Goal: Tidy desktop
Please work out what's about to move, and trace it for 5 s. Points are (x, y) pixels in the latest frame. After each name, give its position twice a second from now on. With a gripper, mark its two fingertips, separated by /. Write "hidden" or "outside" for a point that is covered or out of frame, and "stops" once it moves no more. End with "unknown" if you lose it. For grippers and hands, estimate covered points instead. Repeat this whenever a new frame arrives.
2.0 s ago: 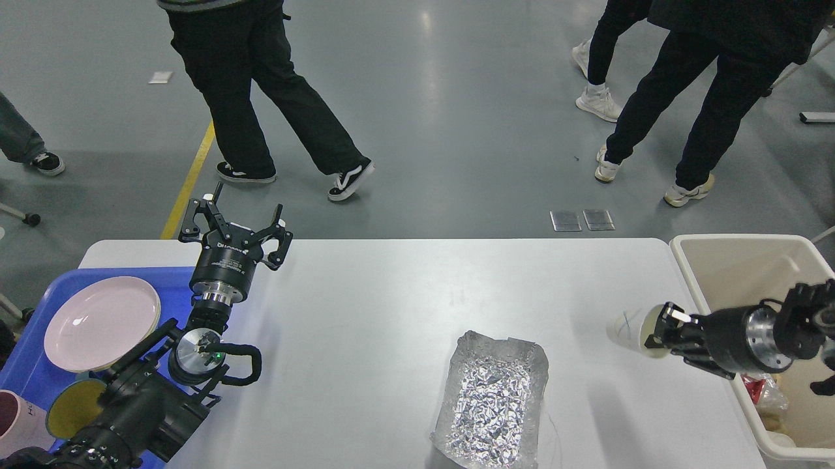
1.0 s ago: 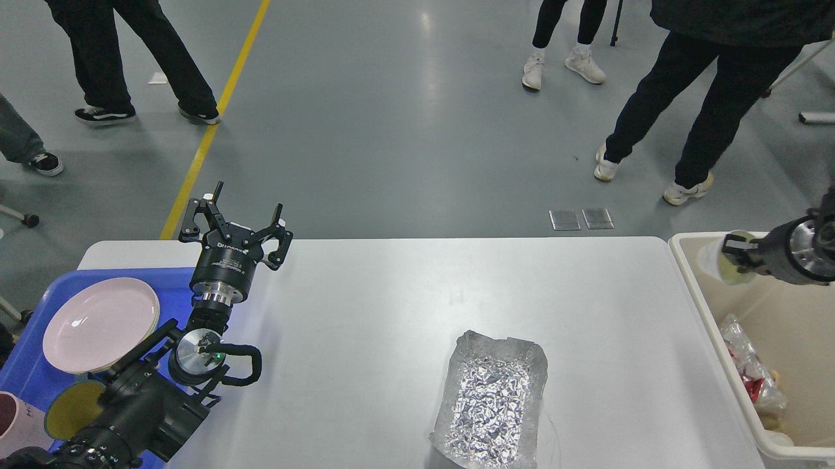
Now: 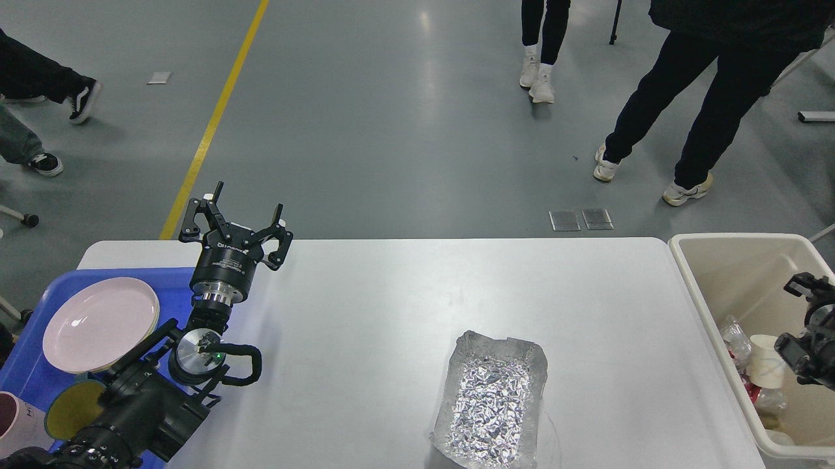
white paper cup: (766, 361) (727, 325) hidden hidden hidden hidden hidden hidden hidden hidden hidden
crinkled aluminum foil tray: (491, 401) (491, 401) (491, 401) (491, 401) (491, 401) (491, 401) (483, 396) (493, 365) (535, 261) (743, 253) (796, 300)
robot's right gripper: (812, 269)/outside (701, 206)/(749, 237) (577, 298)/(639, 306) (547, 355)/(599, 387) (507, 378)/(545, 406) (514, 396)/(539, 414) (520, 414)/(520, 414) (529, 393)/(529, 393) (582, 267)/(582, 267) (783, 266)/(783, 266) (832, 304)/outside

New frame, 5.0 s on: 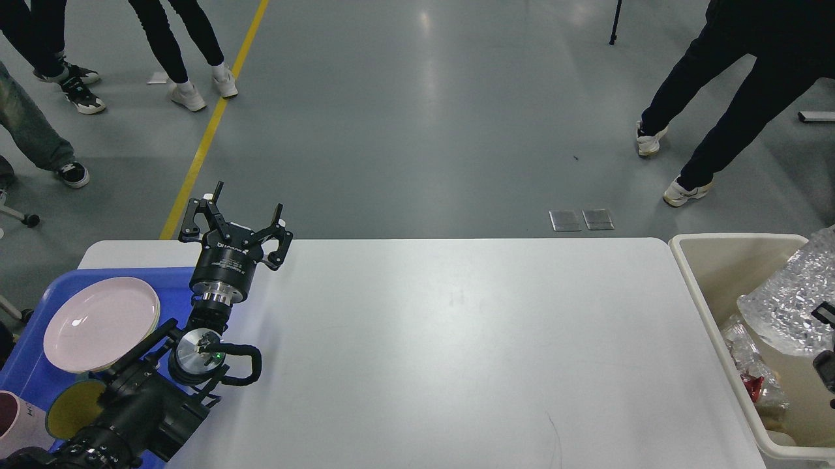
crinkled aluminum foil tray: (800, 297) (757, 331) stops
robot's right gripper: outside (811, 283)/outside (727, 161)/(740, 209) (631, 144)/(604, 190) (597, 150)/(572, 195) (577, 185)/(540, 220) (594, 205)/(547, 226) (592, 207)/(546, 229) (580, 201)/(535, 227) (580, 201)/(536, 228) (593, 200)/(550, 229)

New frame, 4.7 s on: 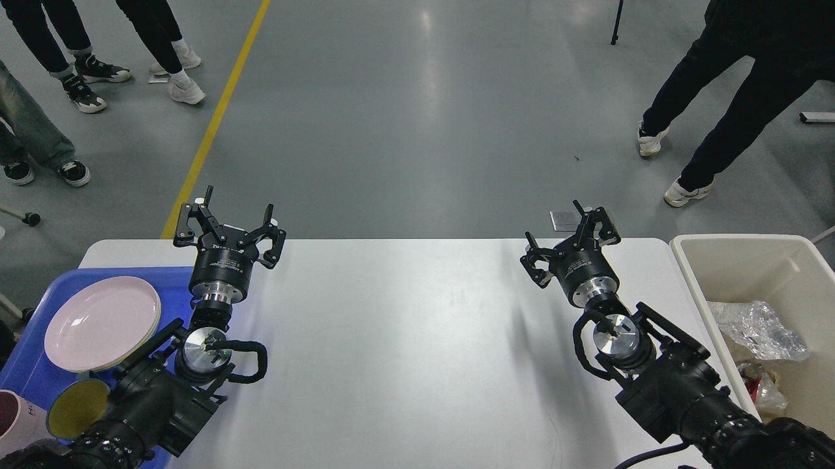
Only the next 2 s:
robot's left gripper: (221, 189)/(273, 206) (220, 187)/(273, 202) (223, 186)/(276, 202) (222, 186)/(275, 202) (184, 184)/(240, 200)
robot's right gripper: (575, 202)/(532, 230) (592, 199)/(550, 228) stops

